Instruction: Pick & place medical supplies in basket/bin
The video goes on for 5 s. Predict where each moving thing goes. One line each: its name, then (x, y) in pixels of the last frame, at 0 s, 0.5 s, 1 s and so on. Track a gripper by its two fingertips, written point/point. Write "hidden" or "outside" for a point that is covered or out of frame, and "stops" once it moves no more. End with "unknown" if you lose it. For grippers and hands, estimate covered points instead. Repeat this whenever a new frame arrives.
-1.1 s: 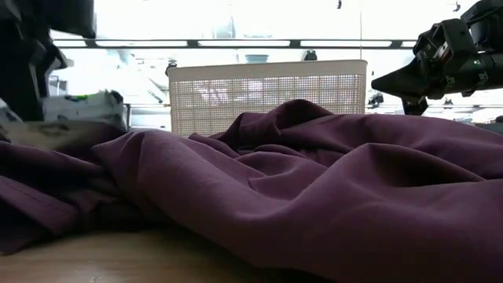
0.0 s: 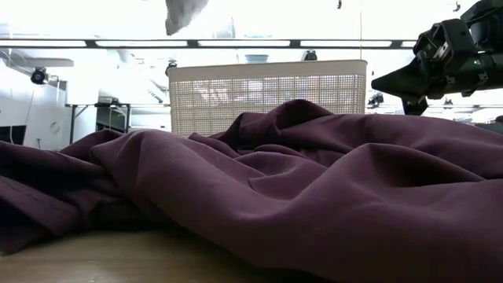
white patterned packet: (187, 6) (227, 44) hidden hidden hidden hidden hidden hidden hidden hidden hidden
robot's left gripper: outside (215, 66)/(217, 65) (213, 65)/(224, 57) outside (131, 28)/(131, 28) (118, 51)/(118, 51) (117, 60)/(117, 60) (119, 69)/(119, 69) (121, 86)/(121, 86) (121, 99)/(121, 99) (120, 106)/(120, 106)
robot's right gripper: (371, 85)/(371, 85) (371, 85)/(371, 85) (371, 85)/(371, 85) (371, 79)/(371, 79) (375, 60)/(375, 60) (377, 60)/(377, 60) (390, 59)/(390, 59) stops

